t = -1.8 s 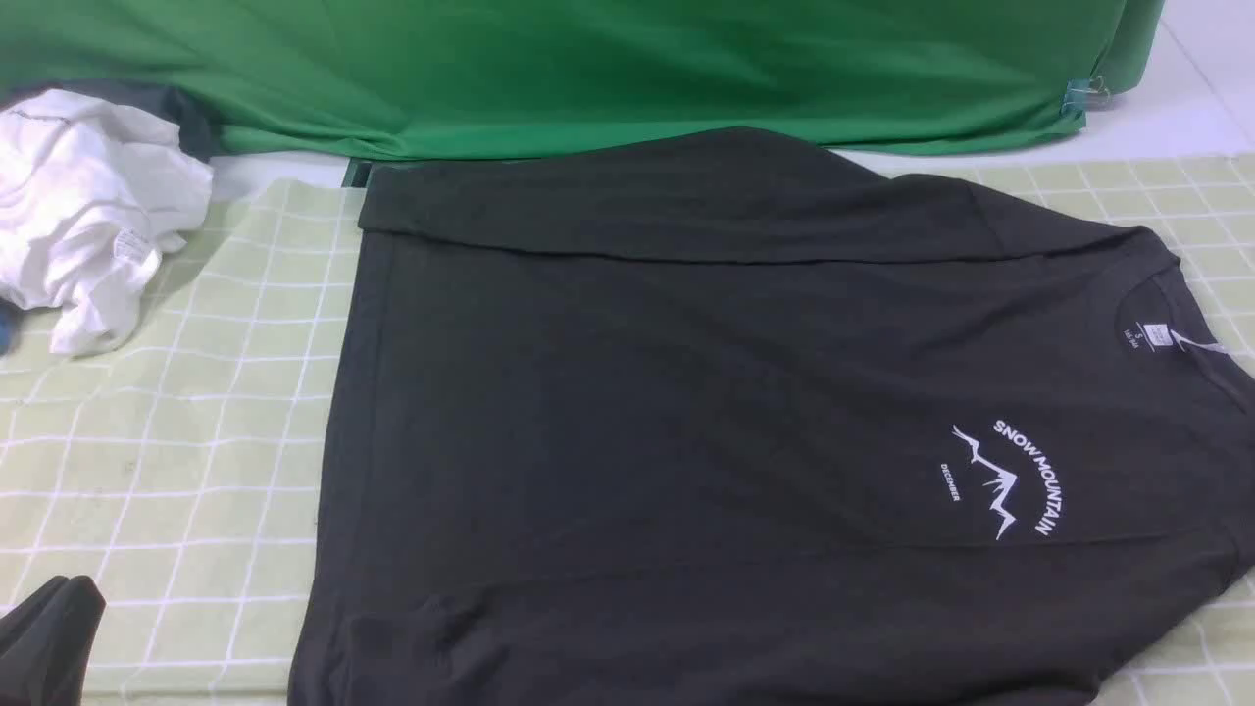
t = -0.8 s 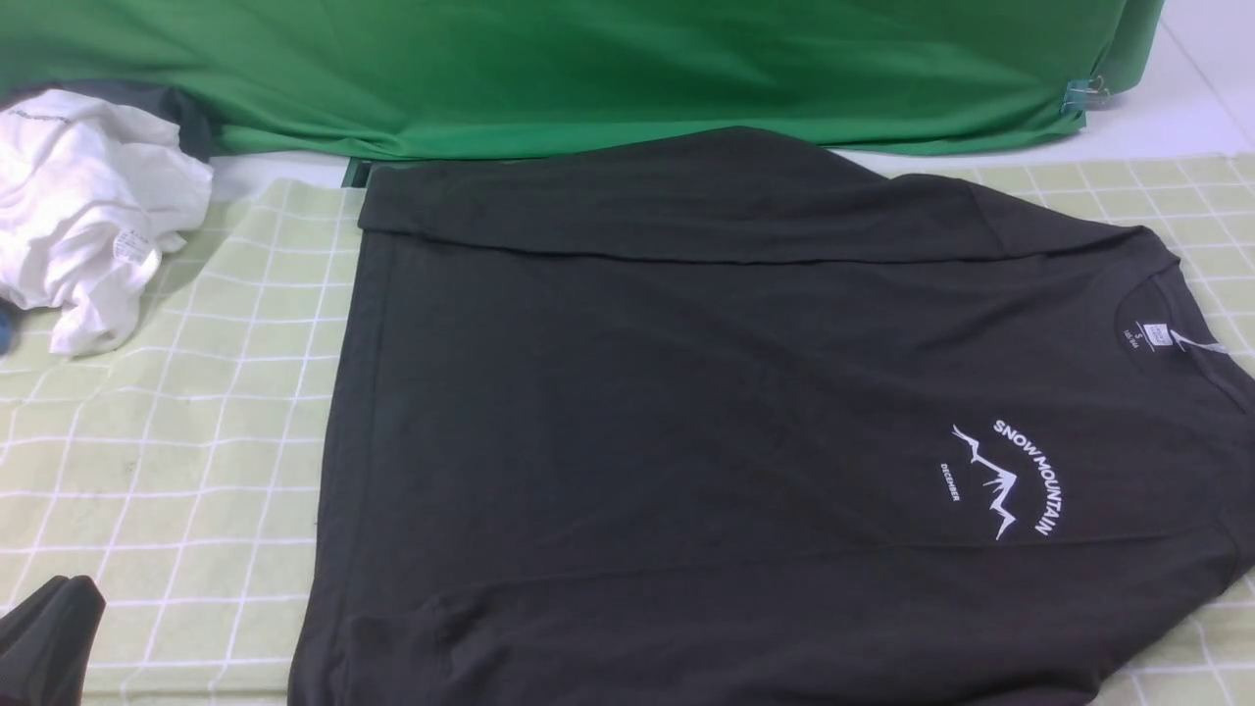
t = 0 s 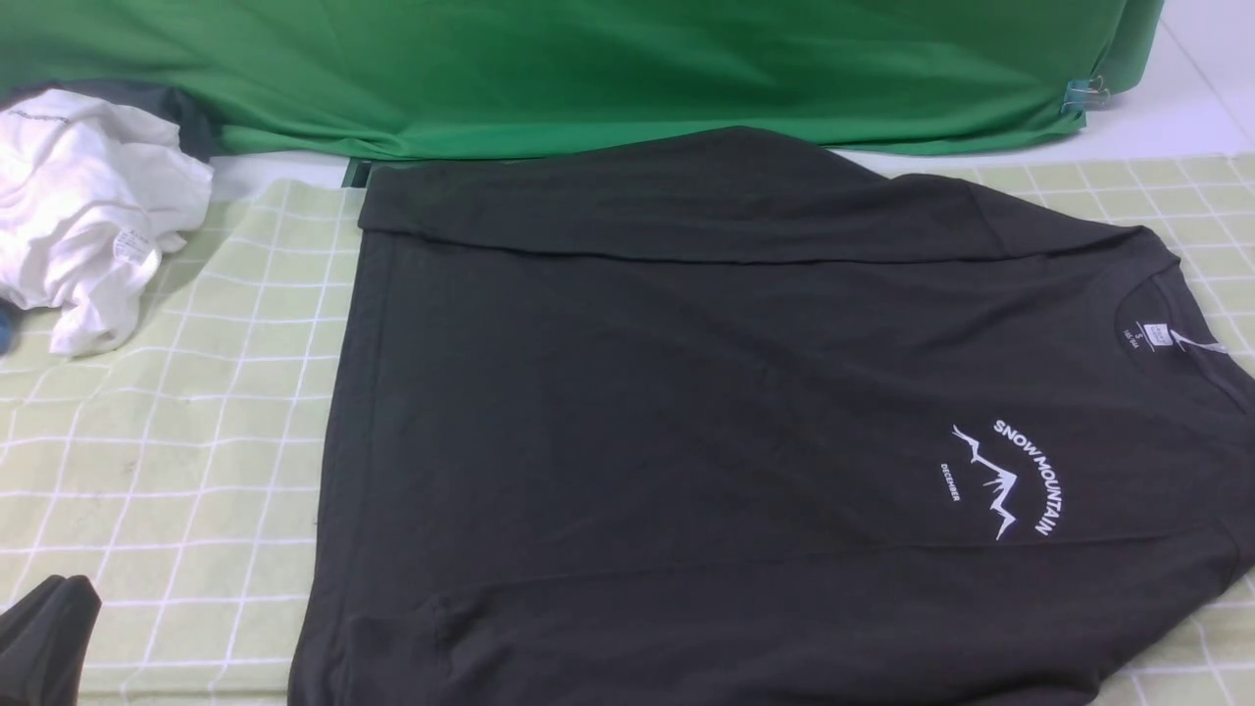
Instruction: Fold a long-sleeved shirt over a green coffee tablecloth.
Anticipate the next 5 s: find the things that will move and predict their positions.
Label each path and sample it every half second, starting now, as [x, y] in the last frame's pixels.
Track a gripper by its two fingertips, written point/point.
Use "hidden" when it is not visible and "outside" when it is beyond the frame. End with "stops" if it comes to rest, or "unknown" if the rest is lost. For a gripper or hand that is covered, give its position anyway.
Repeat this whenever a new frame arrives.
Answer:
robot's left gripper: [67, 597]/[75, 597] [76, 555]/[77, 551] outside [169, 410]/[176, 409] [308, 611]/[331, 608] [358, 638]/[403, 634] [340, 642]/[403, 631] [359, 652]/[408, 642] [389, 579]/[392, 579] [401, 361]/[405, 360] [401, 335]/[405, 334]

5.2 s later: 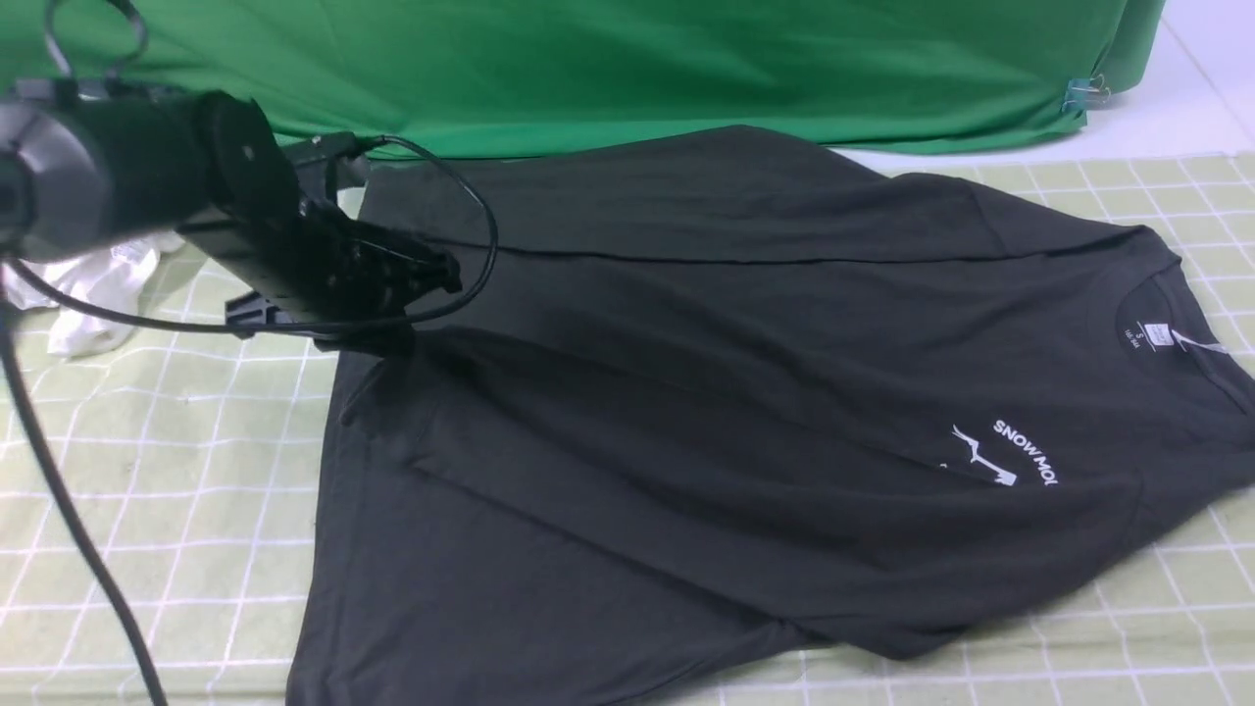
robot's left gripper: [400, 345]/[403, 344] [366, 297]/[404, 286] [377, 249]/[405, 228] [399, 245]/[419, 219] [425, 210]/[427, 208] [417, 115]/[420, 112] [391, 363]/[395, 361] [361, 409]/[394, 397] [254, 308]/[345, 294] [227, 511]/[281, 506] outside

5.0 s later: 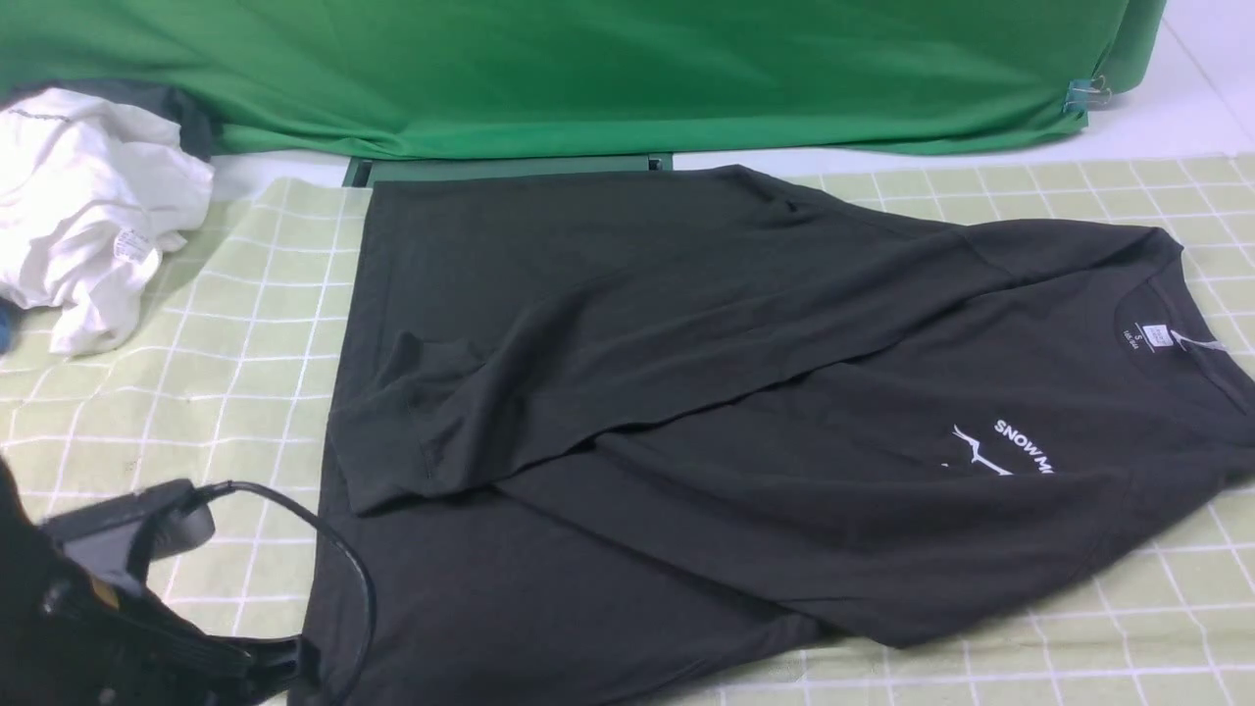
robot's left gripper: outside [286, 690]/[328, 678] outside outside outside [355, 687]/[358, 685] [340, 663]/[344, 662] stops
robot's right gripper: outside [1194, 396]/[1199, 396] [995, 539]/[1003, 536] [973, 538]/[986, 533] [971, 538]/[988, 531] [976, 570]/[997, 557] [939, 688]/[962, 635] [930, 662]/[953, 612] [921, 629]/[942, 578] [940, 603]/[959, 551] [939, 616]/[947, 590]

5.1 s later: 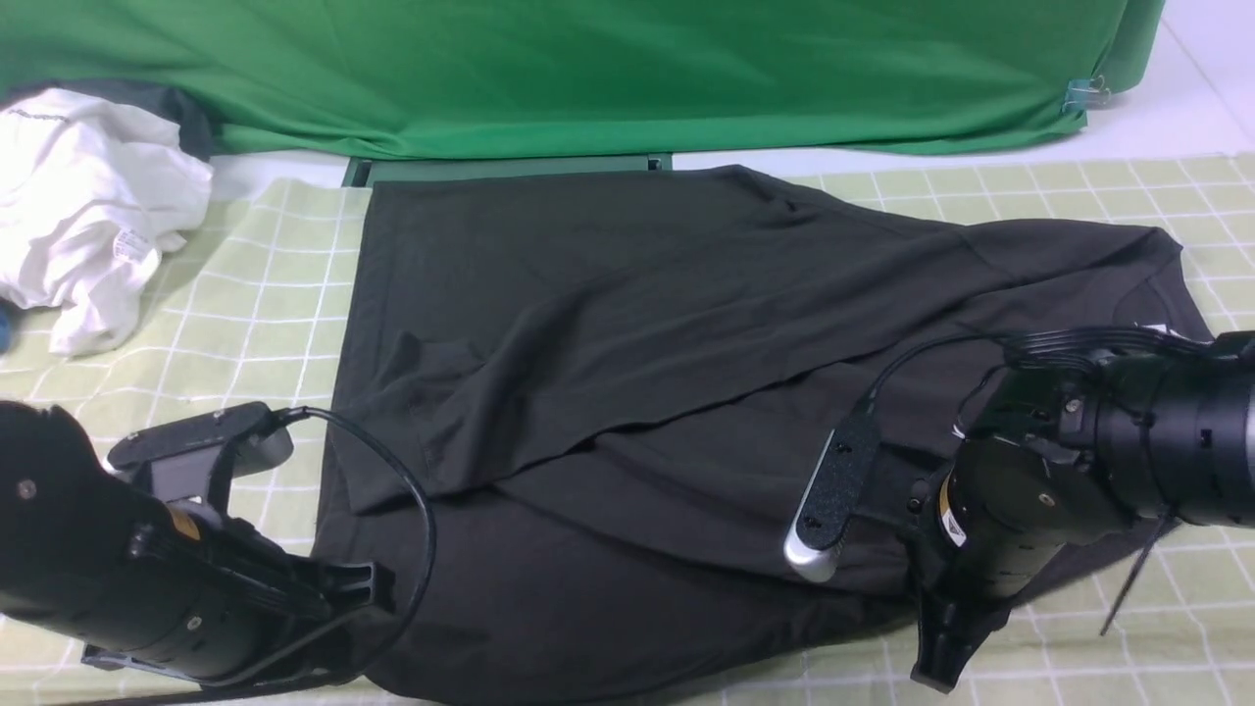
black long-sleeved shirt: [747, 424] [764, 448] [796, 500] [803, 498] [801, 477] [798, 450] [794, 420] [795, 398] [796, 378] [797, 361] [798, 359]
robot's left gripper: [335, 657]/[339, 656] [322, 617]/[327, 616] outside [330, 692]/[334, 691] [351, 586]/[355, 584] [331, 471]/[335, 470] [365, 357]/[368, 356] [421, 285]/[425, 284] [428, 262]/[431, 261] [405, 222]/[408, 220] [371, 249]/[424, 225]
robot's right gripper: [941, 609]/[945, 596] [995, 620]/[998, 612] outside [1110, 701]/[1115, 692] [1084, 624]/[1089, 617] [965, 484]/[971, 478] [948, 346]/[955, 341] [965, 335]/[972, 331] [915, 278]/[921, 274] [875, 260]/[886, 253] [881, 220]/[914, 194]

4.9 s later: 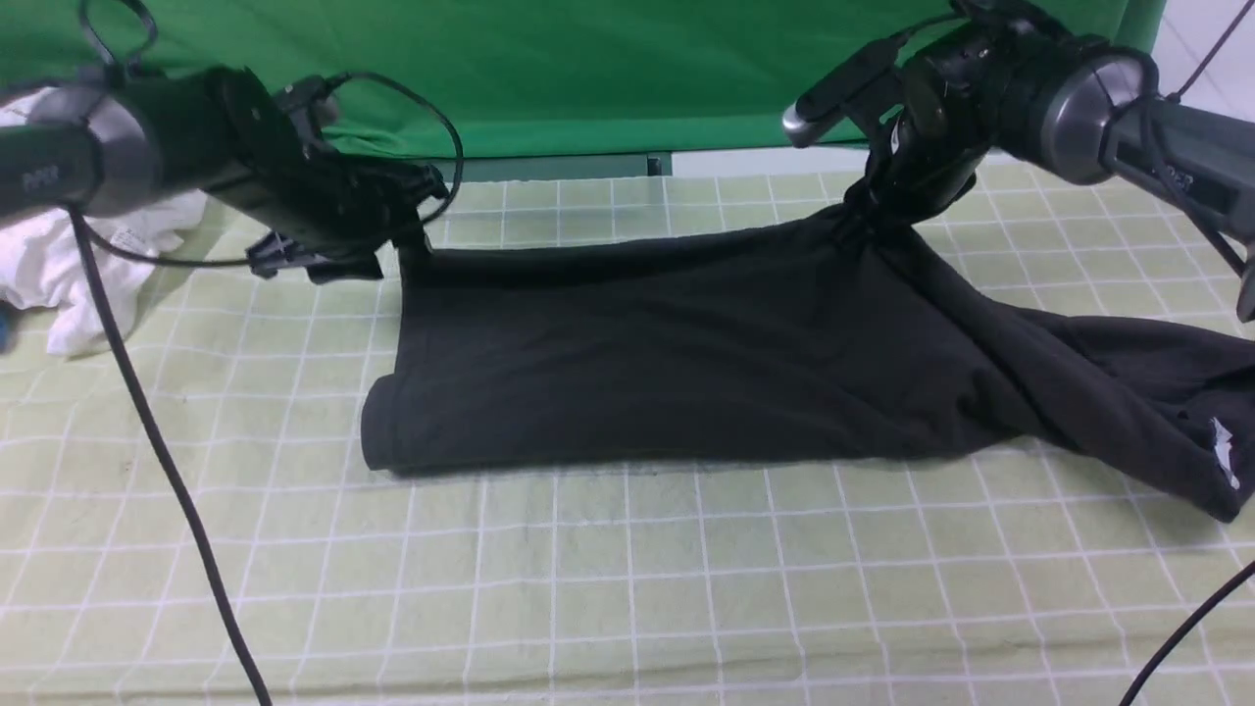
robot's left gripper: [381, 262]/[426, 242] [336, 128]/[412, 93] [361, 140]/[426, 109] [369, 147]/[433, 118] [369, 147]/[434, 117] [372, 148]/[436, 119] [368, 142]/[432, 115] [365, 129]/[430, 102] stops
robot's right gripper: [875, 229]/[908, 204] [953, 98]/[1007, 58] [1202, 265]/[1252, 253] [1179, 536]/[1245, 529] [1175, 543]/[1238, 528] [1152, 516]/[1184, 501] outside outside outside outside [1225, 416]/outside

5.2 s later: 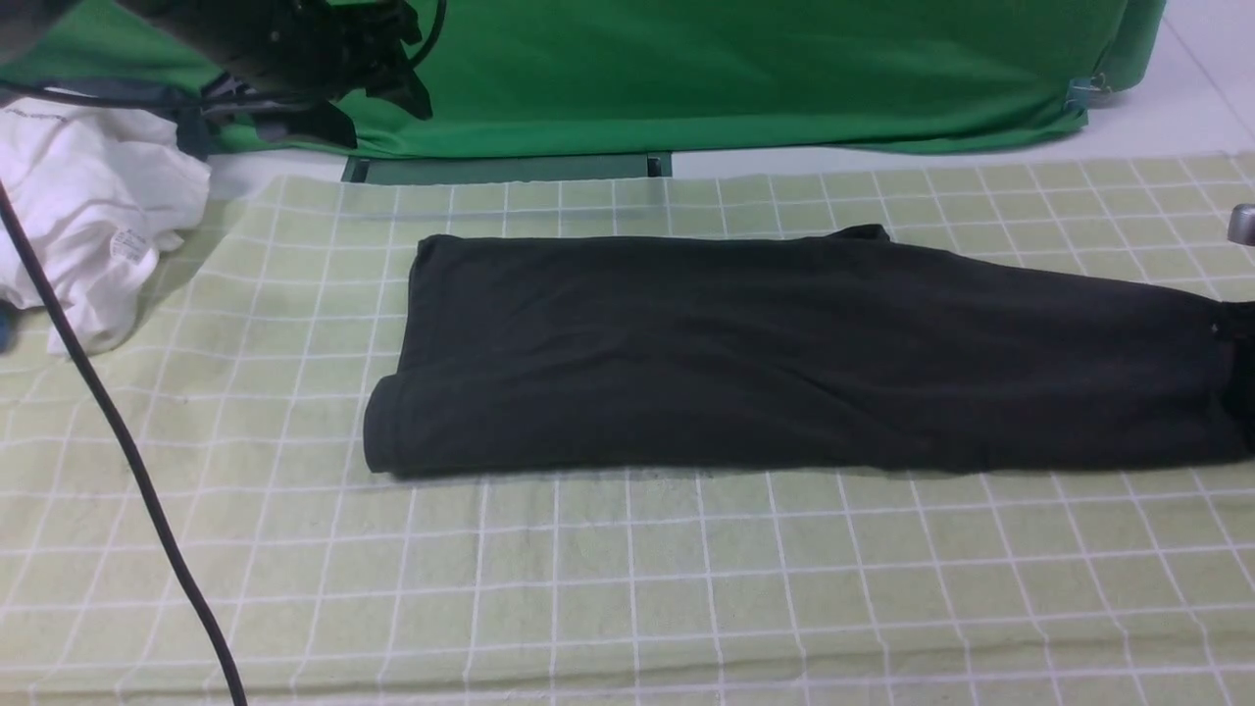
black long-sleeved shirt: [804, 357] [804, 357] [825, 356] [785, 351] [695, 349] [677, 352] [677, 356] [677, 359] [679, 360] [697, 392] [722, 439]
robot's left gripper: [361, 134]/[426, 108] [367, 154]/[421, 132] [352, 98]/[354, 97] [341, 78]/[343, 78] [355, 72]/[358, 71] [355, 74]/[357, 73] [361, 237]/[371, 235] [400, 479]/[460, 467] [432, 485]/[488, 472] [460, 478]/[462, 477] [494, 608]/[497, 608]
robot's right gripper: [1237, 423]/outside [1251, 423]/outside outside [1128, 183]/[1134, 183] [646, 219]/[651, 219] [496, 304]/[575, 295] [833, 310]/[914, 288] [887, 483]/[956, 449] [860, 477]/[925, 445] [906, 471]/[910, 469] [999, 597]/[1004, 595]

